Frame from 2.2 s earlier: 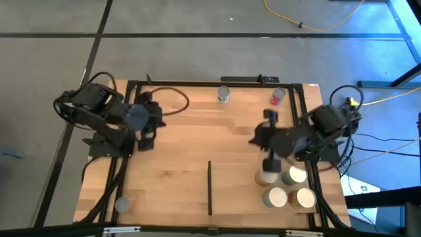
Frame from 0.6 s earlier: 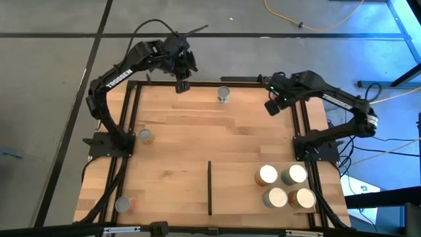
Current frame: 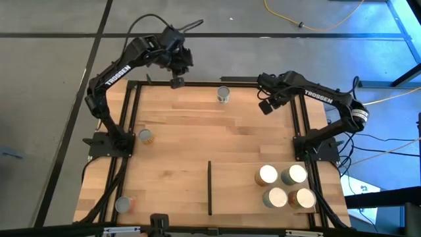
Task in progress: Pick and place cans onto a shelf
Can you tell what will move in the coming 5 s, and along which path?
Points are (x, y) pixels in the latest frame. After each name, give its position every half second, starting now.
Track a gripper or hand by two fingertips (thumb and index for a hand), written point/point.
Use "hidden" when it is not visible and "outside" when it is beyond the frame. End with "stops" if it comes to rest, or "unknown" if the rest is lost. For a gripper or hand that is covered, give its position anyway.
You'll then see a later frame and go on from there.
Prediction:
pink-labelled can: hidden hidden (278, 97) (278, 97) (278, 97) (279, 97) hidden (251, 113) (244, 153) (240, 170) (242, 172)
robot's left gripper: (188, 70)/(189, 71) (192, 70)/(192, 71) (192, 68)/(192, 69) (191, 67)/(192, 68) (191, 67)/(192, 68) (191, 67)/(191, 68) (191, 67)/(191, 69) (191, 70)/(191, 71) (192, 88)/(192, 89) (193, 92)/(193, 93) (193, 92)/(193, 93)
robot's right gripper: (277, 104)/(280, 102) (274, 99)/(277, 98) (275, 99)/(278, 97) (276, 97)/(279, 95) (275, 99)/(278, 97) (275, 97)/(275, 97) (266, 95)/(266, 95) (254, 116)/(254, 115) (249, 154)/(249, 153) (245, 170)/(245, 170) (248, 175)/(248, 174)

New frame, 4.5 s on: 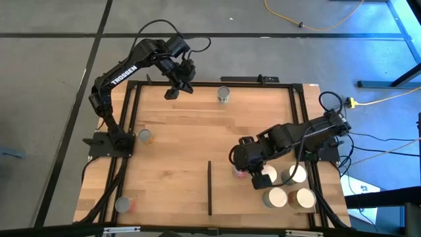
hand on the left: outside outside outside outside outside outside outside (187, 218)/(195, 210) (181, 216)/(187, 207) (175, 214)/(179, 204) (170, 213)/(174, 203)
robot's left gripper: (193, 92)/(193, 93) (193, 92)/(193, 93) (193, 92)/(193, 93) (193, 92)/(193, 93) (192, 90)/(192, 91) (201, 83)/(201, 84) (207, 79)/(207, 80) (211, 85)/(210, 87) (210, 75)/(209, 77) (213, 82)/(212, 84) (214, 87)/(213, 89)
robot's right gripper: (245, 170)/(245, 170) (248, 175)/(248, 174) (249, 176)/(247, 173) (249, 178)/(248, 175) (247, 175)/(246, 173) (249, 137)/(249, 135) (266, 107)/(267, 104) (271, 81)/(272, 79) (270, 74)/(272, 73) (267, 75)/(269, 74) (264, 83)/(265, 82)

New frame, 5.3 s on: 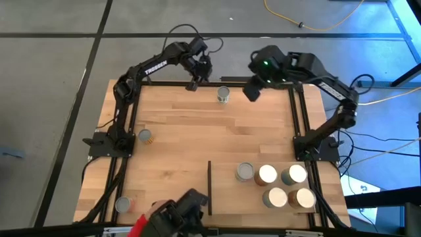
pale green can: (223, 95) (223, 95) (223, 95) (223, 95) (223, 95) (223, 95) (223, 95) (219, 94) (214, 94) stops
hand on the left: (167, 212)/(171, 202) (167, 206)/(171, 196) (166, 200)/(171, 190) (159, 204)/(164, 194) (152, 208)/(158, 197) (148, 209)/(155, 198) (147, 208)/(154, 197) (147, 208)/(154, 197) (149, 209)/(155, 198) (155, 204)/(160, 193) (166, 200)/(171, 190)
robot's left gripper: (208, 82)/(208, 84) (209, 80)/(207, 82) (211, 82)/(209, 84) (200, 84)/(199, 86) (199, 83)/(198, 85) (198, 82)/(197, 84) (198, 82)/(197, 84) (197, 82)/(196, 83) (197, 81)/(195, 83) (202, 80)/(201, 82) (204, 87)/(202, 89)
robot's right gripper: (247, 83)/(249, 81) (238, 81)/(239, 80) (237, 80)/(238, 79) (233, 91)/(234, 91) (232, 96)/(233, 96) (232, 94)/(233, 94) (230, 93)/(231, 93) (226, 94)/(226, 94) (221, 96)/(221, 95) (223, 85)/(224, 85) (229, 77)/(230, 77)

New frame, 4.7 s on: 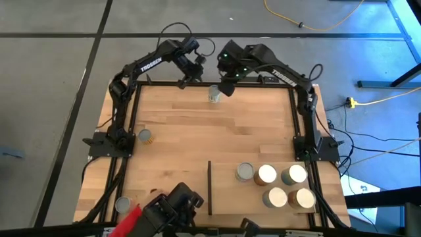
hand on the left: (158, 202)/(162, 192) (172, 198)/(177, 189) (179, 197)/(185, 188) (181, 196)/(187, 188) (183, 196)/(188, 187) (183, 196)/(188, 188) (182, 197)/(187, 188) (184, 196)/(189, 188) stops
robot's left gripper: (202, 82)/(200, 84) (207, 87)/(205, 89) (211, 89)/(209, 90) stops
robot's right gripper: (226, 82)/(226, 81) (231, 76)/(231, 75) (233, 75)/(234, 75) (236, 74)/(236, 73) (238, 72)/(238, 71) (239, 69)/(240, 69) (240, 68)/(241, 68) stops

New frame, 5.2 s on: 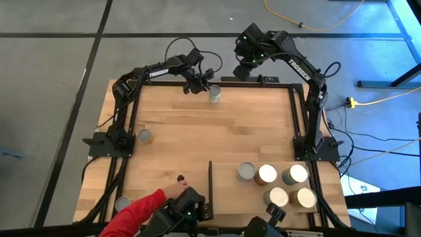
pale green can: (214, 94) (214, 94) (214, 94) (213, 93) (211, 91) (209, 89) (212, 95) (219, 115) (223, 135) (224, 151) (225, 166)
hand on the left: (184, 194)/(189, 185) (184, 194)/(190, 186) (185, 195)/(190, 186) (183, 198)/(188, 190) (180, 202)/(185, 194) (177, 221)/(183, 214) (176, 232)/(182, 225) outside outside outside outside
robot's left gripper: (210, 89)/(208, 91) (211, 90)/(209, 91) (211, 92)/(209, 93) (211, 92)/(210, 93) (206, 93)/(206, 93) (202, 90)/(202, 90) (206, 98)/(206, 98) (215, 119)/(215, 119) (211, 146)/(211, 146) (219, 170)/(219, 170) (225, 182)/(225, 182)
robot's right gripper: (242, 67)/(242, 66) (242, 66)/(242, 66) (242, 66)/(242, 66) (242, 66)/(242, 66) (242, 67)/(242, 66) (242, 66)/(243, 65) (254, 59)/(254, 58) (262, 63)/(262, 62) (270, 66)/(270, 65) (269, 73)/(269, 72) (284, 100)/(283, 99)

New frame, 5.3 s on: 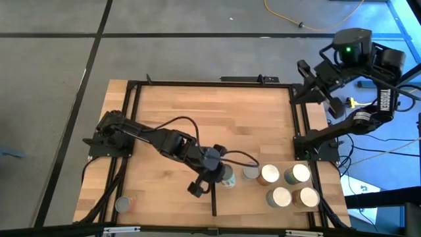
pale green can: (226, 176) (227, 180) (229, 182) stops
robot's left gripper: (223, 180)/(223, 180) (225, 183)/(224, 184) (228, 183)/(228, 184) (227, 185)/(227, 185) (228, 184)/(227, 187) (226, 172)/(225, 175) (203, 153)/(203, 153) (177, 140)/(177, 140) (165, 142)/(165, 142) stops
robot's right gripper: (290, 104)/(289, 103) (291, 109)/(291, 108) (291, 109)/(291, 108) (291, 109)/(291, 108) (291, 109)/(291, 108) (290, 110)/(289, 109) (266, 123)/(266, 122) (227, 155)/(227, 154) (214, 172)/(214, 171) (214, 176)/(214, 175) (222, 181)/(222, 181)

